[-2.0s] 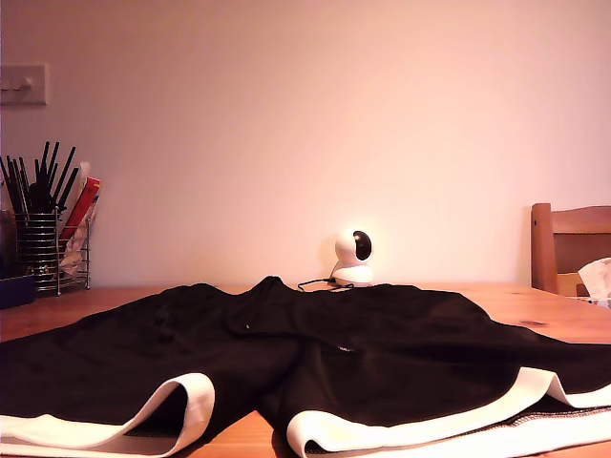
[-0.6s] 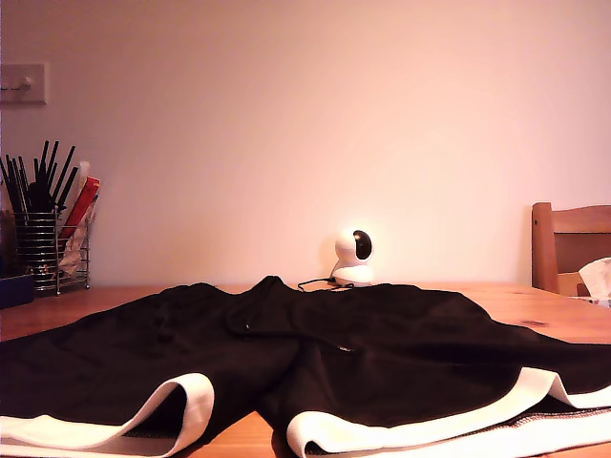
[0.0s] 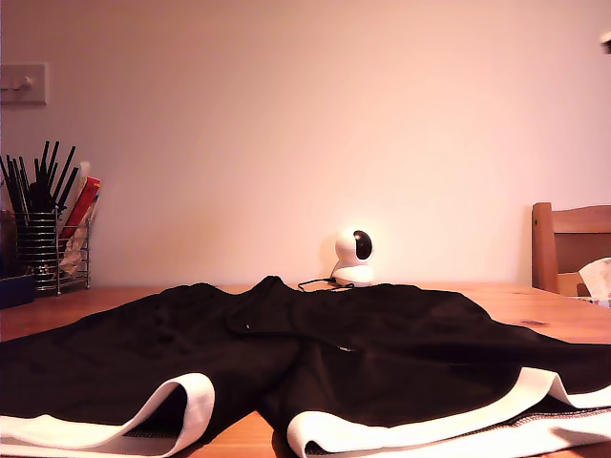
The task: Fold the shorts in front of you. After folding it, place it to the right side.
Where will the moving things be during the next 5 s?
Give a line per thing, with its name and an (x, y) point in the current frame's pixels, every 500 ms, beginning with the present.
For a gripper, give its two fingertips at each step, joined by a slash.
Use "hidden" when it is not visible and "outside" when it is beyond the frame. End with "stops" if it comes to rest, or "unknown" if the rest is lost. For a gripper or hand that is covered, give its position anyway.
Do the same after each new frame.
right gripper: (603, 42)/(609, 51) (559, 80)/(570, 94) (551, 149)/(594, 187) (563, 194)/(609, 216) (563, 198)/(609, 219) (587, 252)/(609, 269) (609, 307)/(609, 320) (609, 361)/(609, 370) (609, 374)/(609, 382) (609, 382)/(609, 386) (609, 386)/(609, 389)

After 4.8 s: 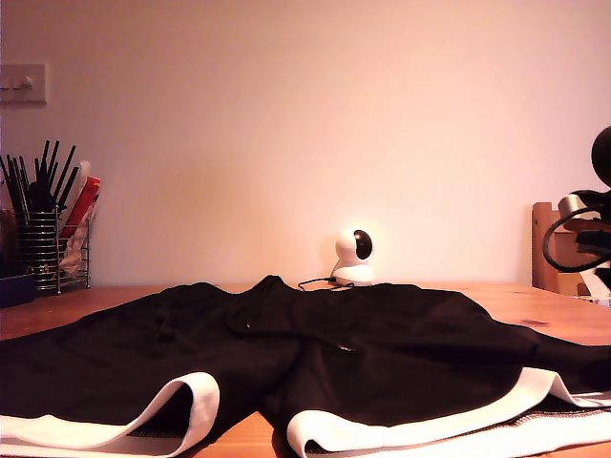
black shorts with white trim: (307, 368) (306, 374) (305, 379) (306, 380) (306, 374) (298, 353) (289, 332) (269, 299) (264, 301) (264, 303) (261, 313)
left gripper: outside outside outside outside outside outside (66, 112)/(74, 109) (96, 96)/(103, 93) (137, 132)/(143, 128) (170, 156)/(177, 153) (204, 197)/(210, 193)
right gripper: (609, 386)/(609, 389) outside outside outside outside outside (495, 114)/(503, 119) (444, 96)/(452, 101) (404, 120)/(411, 125) (368, 153)/(376, 157) (320, 201)/(327, 205)

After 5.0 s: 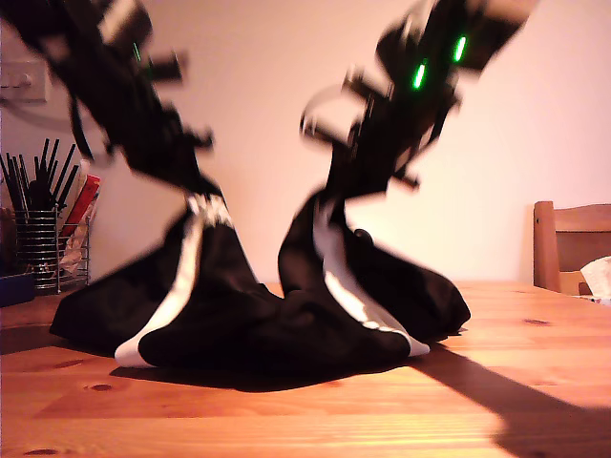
black shorts with white trim: (261, 313) (259, 319) (259, 321) (259, 323) (259, 324) (259, 324) (259, 324) (258, 326) (256, 332) (251, 343) (244, 368)
left gripper: (204, 197)/(210, 193) (233, 245)/(238, 240) (206, 264)/(212, 260) (180, 283)/(186, 279) (161, 301)/(167, 297) (153, 318)/(159, 314) (153, 318)/(159, 314) (151, 319)/(158, 315) (139, 325)/(146, 321) (117, 332)/(125, 330) (78, 348)/(88, 346)
right gripper: (320, 201)/(327, 205) (304, 254)/(309, 258) (282, 257)/(288, 261) (261, 260)/(267, 264) (268, 266)/(273, 269) (316, 276)/(322, 278) (381, 285)/(387, 287) (391, 298)/(398, 300) (402, 316)/(410, 318) (414, 325)/(422, 326) (433, 338)/(442, 339)

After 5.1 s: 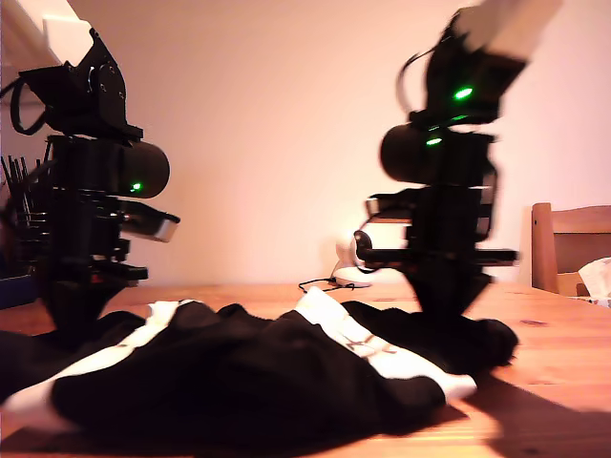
black shorts with white trim: (243, 374) (243, 393) (238, 392) (235, 391) (235, 391) (235, 391) (235, 391) (235, 391) (235, 391) (233, 393) (217, 380)
left gripper: (70, 351)/(79, 349) (0, 378)/(10, 374) (24, 337)/(33, 334) (64, 295)/(71, 292) (95, 261)/(101, 257) (93, 268)/(109, 259) (87, 292)/(108, 279) (81, 324)/(101, 309) (83, 335)/(99, 326) (75, 345)/(84, 342) (87, 261)/(95, 257)
right gripper: (437, 341)/(447, 342) (491, 364)/(500, 365) (469, 326)/(478, 328) (455, 303)/(465, 306) (438, 295)/(447, 299) (429, 289)/(438, 294) (422, 284)/(431, 289) (416, 280)/(425, 285) (413, 278)/(422, 282) (408, 274)/(416, 279) (402, 273)/(411, 277)

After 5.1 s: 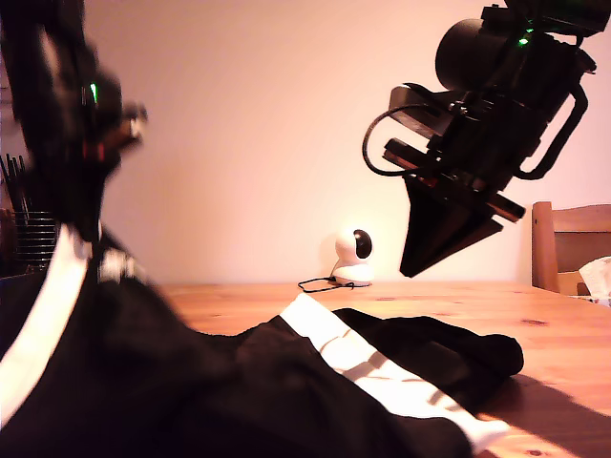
black shorts with white trim: (214, 378) (200, 367) (199, 367) (199, 367) (199, 367) (199, 367) (199, 367) (195, 362) (188, 350) (178, 328) (191, 329)
left gripper: (89, 244)/(97, 240) (62, 201)/(71, 198) (74, 201)/(82, 198) (75, 203)/(83, 201) (75, 204)/(84, 201) (75, 204)/(84, 201) (75, 204)/(84, 201) (73, 205)/(82, 202) (67, 206)/(76, 204) (47, 209)/(56, 206) (22, 221)/(30, 218)
right gripper: (401, 273)/(410, 277) (313, 260)/(321, 265) (115, 240)/(124, 251) (33, 304)/(35, 320) (0, 406)/(17, 414) (0, 456)/(37, 456) (20, 456)/(49, 456) (19, 426)/(36, 429) (10, 336)/(23, 344) (70, 152)/(81, 158) (148, 166)/(157, 172)

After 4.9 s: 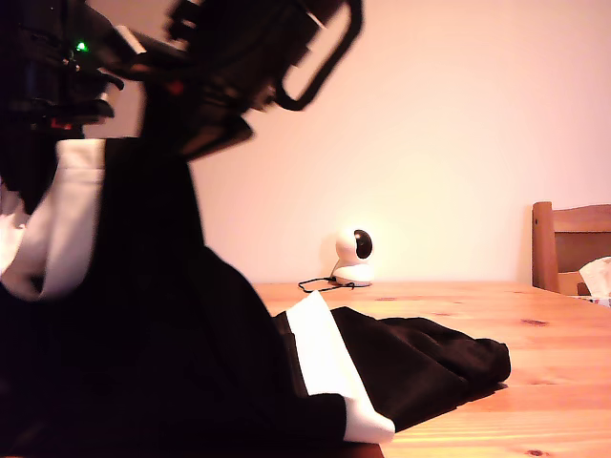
black shorts with white trim: (187, 328) (207, 331) (221, 346) (221, 366) (220, 369) stops
left gripper: (25, 215)/(33, 212) (9, 244)/(17, 241) (0, 271)/(5, 268) (0, 290)/(0, 287) (0, 319)/(0, 317) (0, 325)/(0, 324) (0, 302)/(4, 298) (111, 277)/(136, 269) (241, 281)/(261, 272) (216, 285)/(237, 278) (205, 287)/(227, 281)
right gripper: (139, 166)/(149, 172) (181, 165)/(191, 171) (209, 212)/(218, 218) (221, 286)/(230, 291) (233, 305)/(242, 309) (224, 308)/(248, 311) (209, 278)/(233, 284) (276, 305)/(297, 312) (308, 277)/(331, 281) (307, 268)/(333, 272) (301, 281)/(329, 286)

